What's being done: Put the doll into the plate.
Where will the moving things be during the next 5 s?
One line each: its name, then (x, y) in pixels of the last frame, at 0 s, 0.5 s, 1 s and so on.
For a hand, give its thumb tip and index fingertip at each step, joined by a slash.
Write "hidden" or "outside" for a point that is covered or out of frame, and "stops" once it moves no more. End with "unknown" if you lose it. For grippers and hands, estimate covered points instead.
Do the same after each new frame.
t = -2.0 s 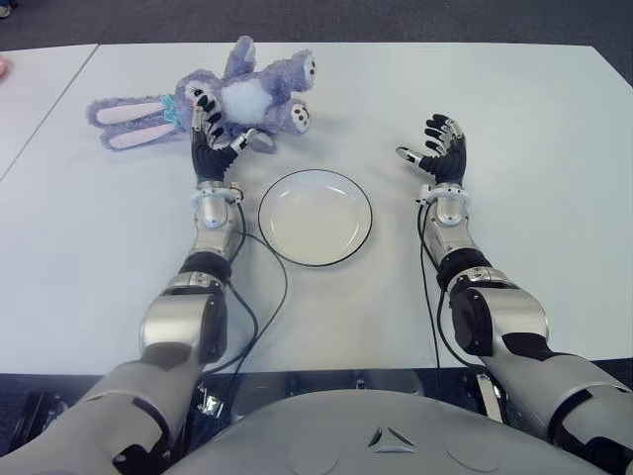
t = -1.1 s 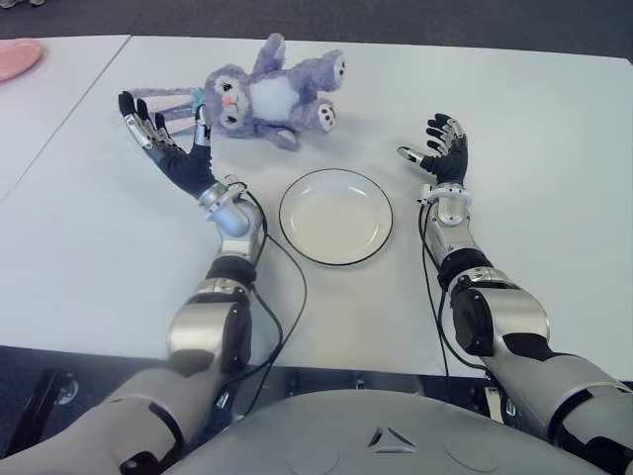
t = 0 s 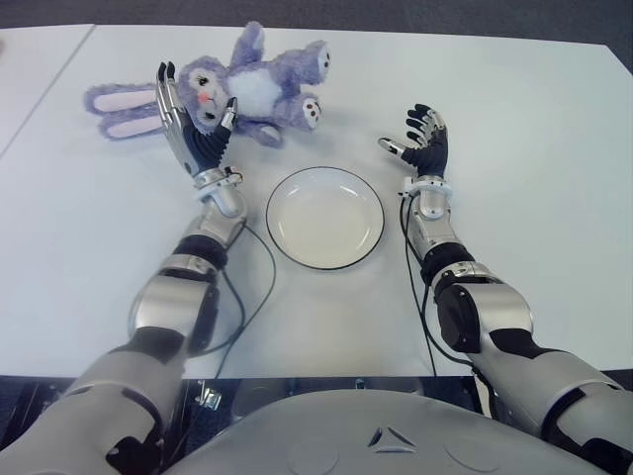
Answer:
purple plush rabbit doll: (225, 93) (194, 84) (206, 78) (226, 71) (235, 67) (243, 64) (246, 63) (238, 67) (234, 72) (232, 77) (224, 78)
left robot hand: (233, 99)/(171, 63) (209, 90)/(158, 40) (189, 88)/(150, 32) (189, 104)/(156, 38) (192, 113)/(172, 47) (196, 122)/(187, 57) (201, 123)/(202, 59) (204, 118)/(205, 52) (209, 97)/(203, 27) (246, 76)/(236, 5) (258, 75)/(250, 2)
right robot hand: (379, 141)/(408, 134) (367, 132)/(395, 124) (370, 128)/(399, 123) (378, 131)/(407, 125) (381, 131)/(410, 125) (384, 132)/(413, 125) (386, 132)/(414, 126) (386, 131)/(415, 126) stops

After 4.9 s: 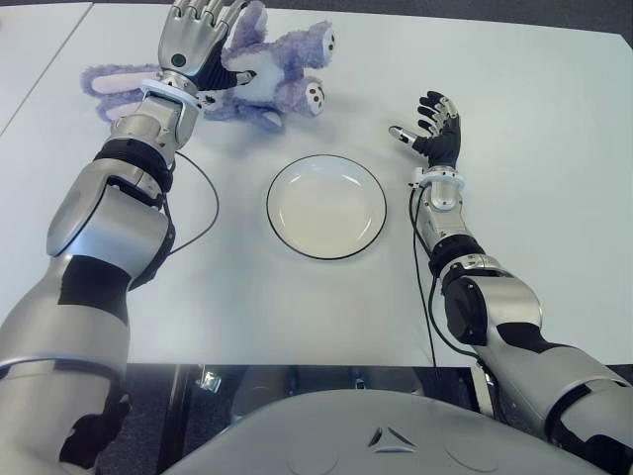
purple plush rabbit doll: (224, 78) (226, 79) (228, 77) (235, 72) (245, 75) (252, 76) (254, 76) (254, 82) (249, 91) (242, 93) (237, 96)
left robot hand: (255, 73)/(248, 0) (267, 83)/(259, 9) (272, 96)/(266, 28) (284, 114)/(269, 47) (286, 117)/(281, 55) (290, 117)/(289, 62) (295, 113)/(290, 65) (295, 102)/(289, 67) (293, 97)/(287, 70) (286, 101)/(282, 72) (274, 122)/(277, 88)

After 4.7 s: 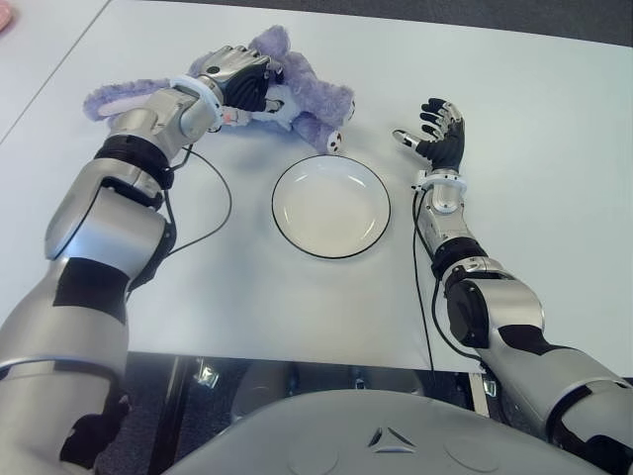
purple plush rabbit doll: (238, 92) (237, 99) (235, 103) (235, 102) (238, 100) (243, 95) (247, 90) (257, 89) (260, 89) (255, 90) (250, 91)
left robot hand: (282, 104)/(280, 73) (268, 134)/(274, 99) (256, 156)/(268, 119) (245, 167)/(261, 131) (215, 112)/(217, 59) (156, 54)/(143, 23) (89, 0)/(64, 0) (126, 0)/(89, 0) (166, 17)/(129, 10) (210, 59)/(191, 36) (246, 95)/(241, 57)

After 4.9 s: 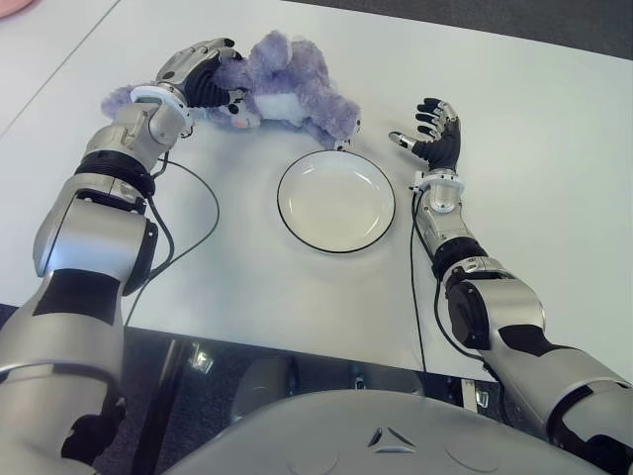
purple plush rabbit doll: (250, 90) (251, 94) (253, 98) (256, 102) (262, 103) (268, 105) (268, 107) (262, 109) (256, 110) (254, 100) (253, 81)
left robot hand: (245, 93)/(240, 56) (250, 102)/(242, 62) (254, 111)/(244, 67) (260, 117)/(249, 73) (268, 120)/(258, 81) (275, 123)/(266, 88) (275, 122)/(267, 89) (271, 119)/(261, 86) (266, 116)/(255, 83) (262, 107)/(253, 70) (258, 93)/(253, 50)
right robot hand: (389, 135)/(417, 129) (393, 133)/(420, 129) (396, 132)/(422, 129) (399, 132)/(424, 130) (401, 134)/(424, 133) (403, 136)/(425, 135) (402, 136)/(424, 136) (399, 136)/(421, 136) (396, 136)/(418, 136) (395, 133)/(418, 133) (395, 129)/(420, 128)

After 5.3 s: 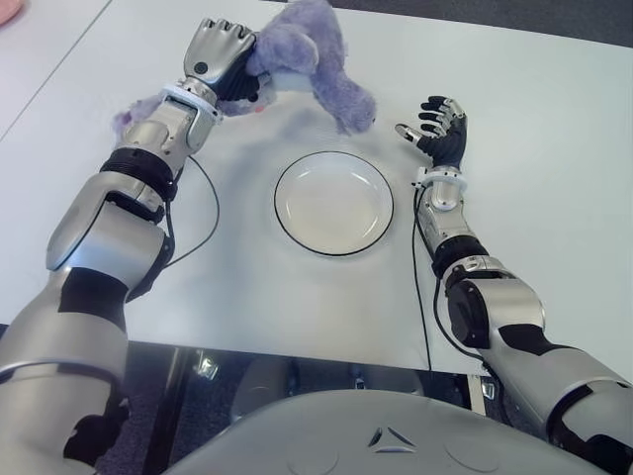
purple plush rabbit doll: (261, 70) (282, 61) (301, 76) (318, 94) (323, 127) (317, 164) (311, 178) (307, 183) stops
left robot hand: (266, 83)/(261, 40) (285, 64)/(281, 14) (301, 80)/(298, 26) (316, 99)/(315, 42) (324, 134)/(328, 75) (323, 168)/(331, 117) (321, 181)/(330, 133) (319, 187)/(325, 141) (318, 191)/(322, 143) (319, 194)/(324, 142) (321, 198)/(325, 142)

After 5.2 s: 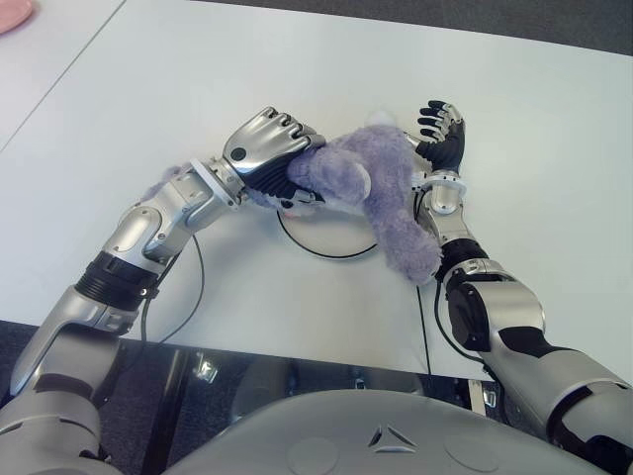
purple plush rabbit doll: (309, 186) (307, 183) (300, 183) (289, 196) (280, 206) (275, 206) (272, 197) (278, 181) (295, 160) (312, 151) (329, 141)
left robot hand: (322, 199)/(325, 142) (321, 198)/(325, 131) (311, 193)/(330, 118) (298, 195)/(320, 133) (288, 198)/(313, 144) (282, 192)/(307, 142) (278, 183)/(302, 134) (279, 167)/(302, 113) (288, 145)/(306, 84) (297, 133)/(311, 70) (305, 122)/(316, 55)
right robot hand: (398, 133)/(419, 132) (396, 135)/(418, 133) (391, 137)/(414, 135) (382, 140)/(409, 135) (379, 139)/(406, 136) (380, 136)/(405, 135) stops

